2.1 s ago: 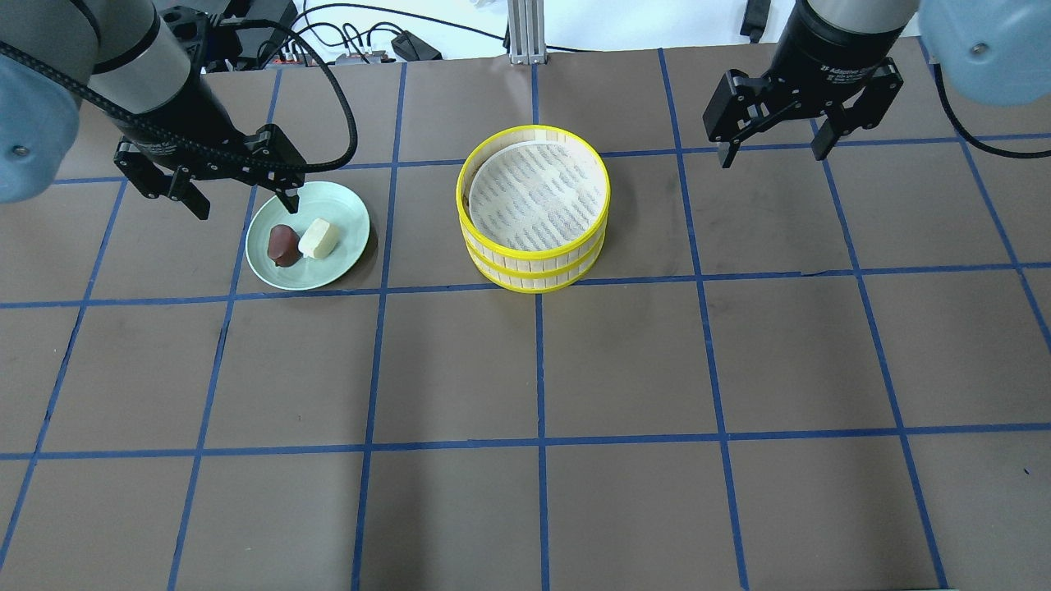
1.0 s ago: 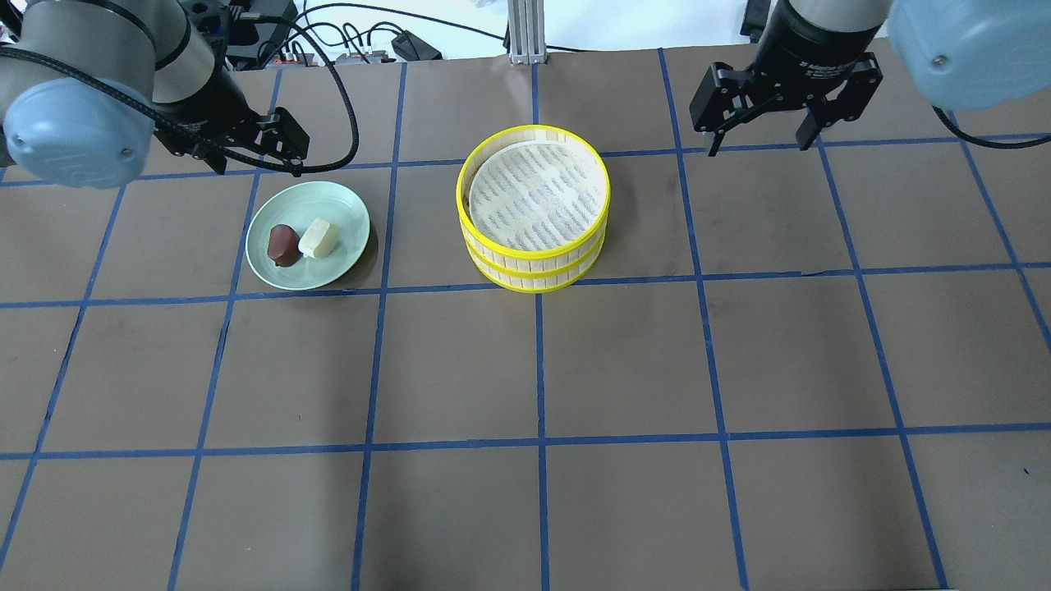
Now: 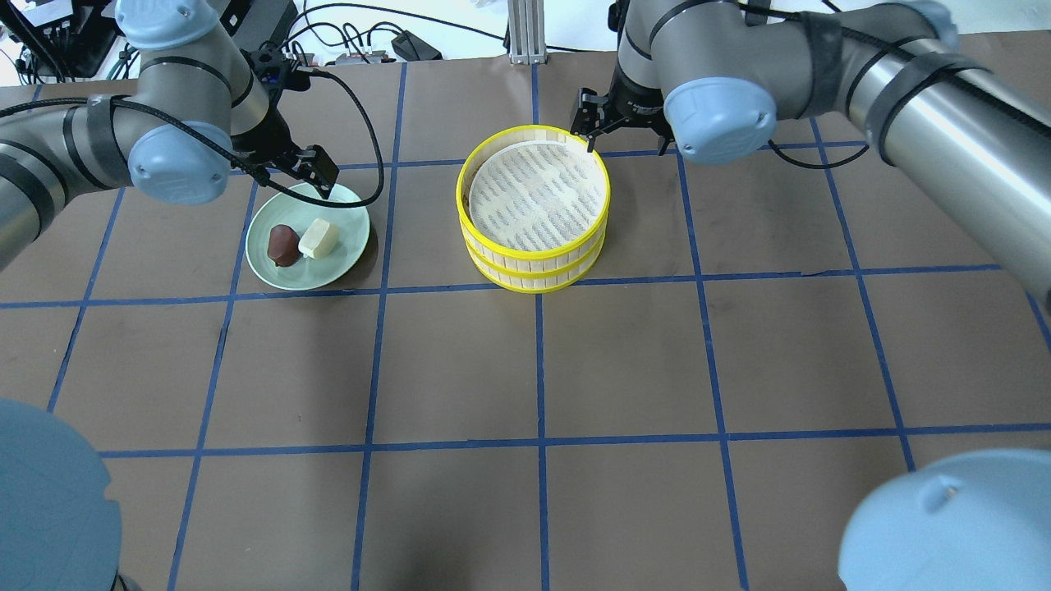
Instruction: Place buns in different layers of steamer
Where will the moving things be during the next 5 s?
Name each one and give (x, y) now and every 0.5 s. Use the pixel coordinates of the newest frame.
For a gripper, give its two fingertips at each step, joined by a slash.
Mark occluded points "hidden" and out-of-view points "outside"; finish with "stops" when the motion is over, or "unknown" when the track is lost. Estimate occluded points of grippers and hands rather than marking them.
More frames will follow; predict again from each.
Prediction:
white bun: (319, 240) (319, 240) (319, 240) (312, 229) (305, 219) (321, 199) (360, 169) (427, 177) (494, 185) (525, 185) (521, 179)
yellow-rimmed steamer layer with liner: (534, 199) (534, 199) (534, 199) (534, 191) (534, 183) (579, 169) (668, 148) (707, 152) (746, 156) (752, 155) (725, 151)
robot's left gripper: (279, 194)/(332, 208) (292, 216)/(339, 232) (297, 222)/(344, 237) (306, 225)/(339, 237) (316, 220)/(322, 222) (304, 185)/(311, 187) (364, 154)/(370, 155) (473, 146)/(478, 146) (527, 164)/(532, 165) (524, 174)/(542, 176) (500, 168)/(551, 171)
robot's right gripper: (579, 156)/(640, 161) (575, 171)/(633, 177) (579, 180)/(629, 185) (594, 190)/(615, 192) (602, 187)/(608, 188) (626, 167)/(632, 167) (748, 136)/(755, 136) (837, 135)/(843, 135) stops

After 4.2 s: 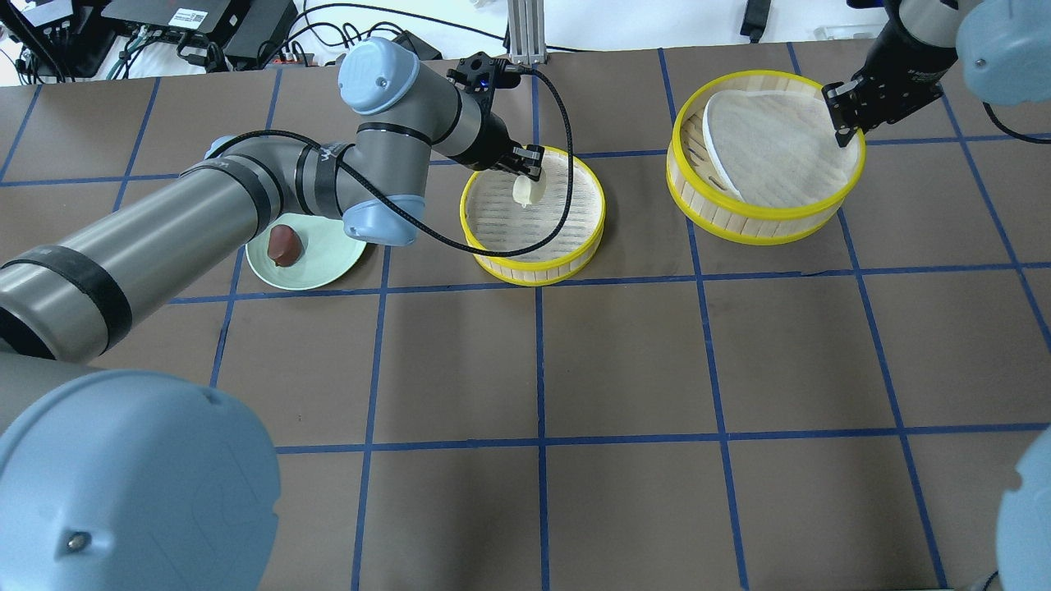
yellow-rimmed steamer layer with liner: (765, 158) (738, 153) (711, 148) (647, 144) (572, 146) (544, 157) (534, 179) (534, 185) (532, 190) stops
robot's left gripper: (529, 172)/(538, 173) (509, 173)/(551, 176) (462, 167)/(517, 173) (346, 167)/(407, 172) (257, 190)/(318, 186) (237, 230)/(295, 221) (251, 237)/(305, 227) (260, 246)/(312, 237) (262, 250)/(314, 241) (274, 257)/(310, 250) (288, 244)/(300, 241)
robot's right gripper: (840, 142)/(847, 141) (840, 142)/(846, 142) (822, 139)/(828, 139) (720, 140)/(727, 140) (639, 148)/(645, 149) (615, 166)/(620, 168) (603, 187)/(608, 189) (605, 197)/(610, 198) (604, 199)/(609, 200) (598, 202)/(604, 203) (598, 207)/(607, 209)

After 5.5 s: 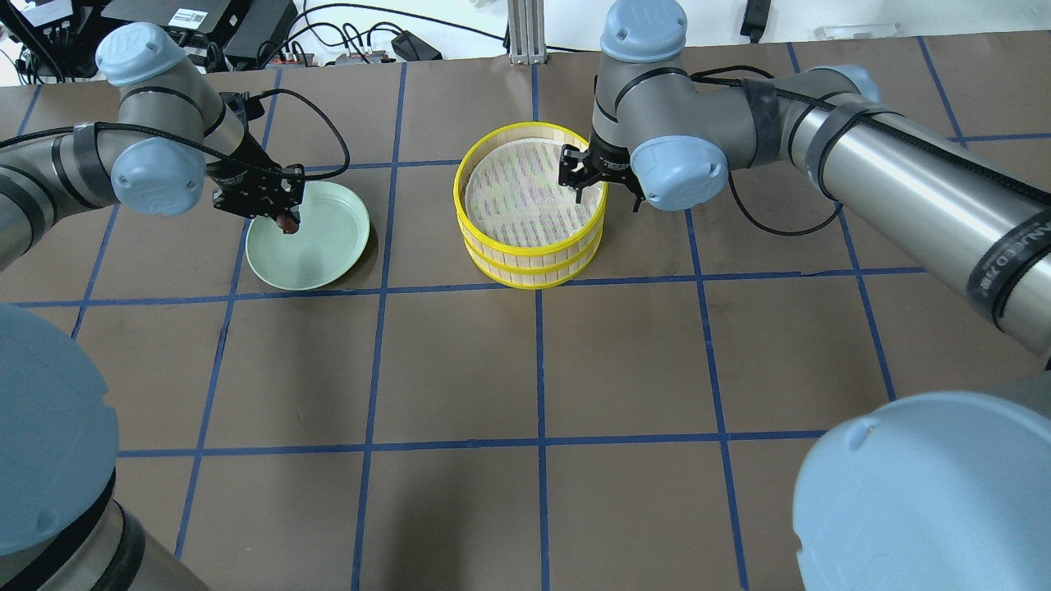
brown bun: (286, 217) (299, 199) (405, 163) (476, 146) (516, 167) (478, 186) (486, 184) stops
robot's left gripper: (286, 223)/(297, 220) (316, 190)/(323, 188) (410, 140)/(417, 137) (488, 151)/(496, 149) (507, 171)/(523, 166) (477, 164)/(534, 146) (390, 164)/(454, 150) (274, 162)/(346, 151) (253, 178)/(330, 169) (273, 186)/(348, 174) (273, 186)/(348, 175)
robot's right gripper: (583, 199)/(630, 207) (634, 156)/(700, 165) (713, 143)/(795, 143) (720, 149)/(804, 147) stops

